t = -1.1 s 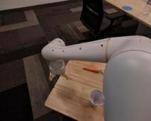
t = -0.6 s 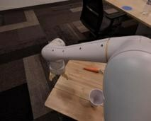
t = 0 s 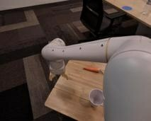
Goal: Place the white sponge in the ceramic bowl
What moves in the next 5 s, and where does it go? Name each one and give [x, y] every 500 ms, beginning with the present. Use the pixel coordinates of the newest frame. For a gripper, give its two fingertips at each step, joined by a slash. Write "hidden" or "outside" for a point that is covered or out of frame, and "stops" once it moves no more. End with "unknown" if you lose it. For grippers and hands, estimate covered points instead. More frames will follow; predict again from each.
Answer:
robot's right gripper: [53, 79]/[68, 78] [53, 79]/[68, 78] [53, 79]/[68, 78] [53, 79]/[68, 78] [53, 79]/[68, 78] [58, 77]/[72, 76] [71, 70]/[85, 71] [94, 78]/[109, 80] [96, 82]/[112, 85] [112, 83]/[129, 87] [109, 89]/[126, 93]

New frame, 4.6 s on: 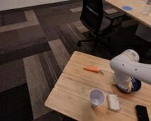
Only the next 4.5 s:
white sponge: [114, 102] [114, 102] [114, 102] [114, 102] [114, 99] [115, 95] [127, 86] [133, 81] [134, 79] [133, 78]
robot's right gripper: [112, 84]/[129, 89] [109, 91]/[125, 94] [107, 100]/[122, 99] [108, 101]/[122, 100] [111, 100]/[119, 100] [114, 92]/[116, 92] [128, 81]/[129, 82] [132, 79]/[134, 79] [126, 77]/[135, 77] [122, 77]/[140, 77]

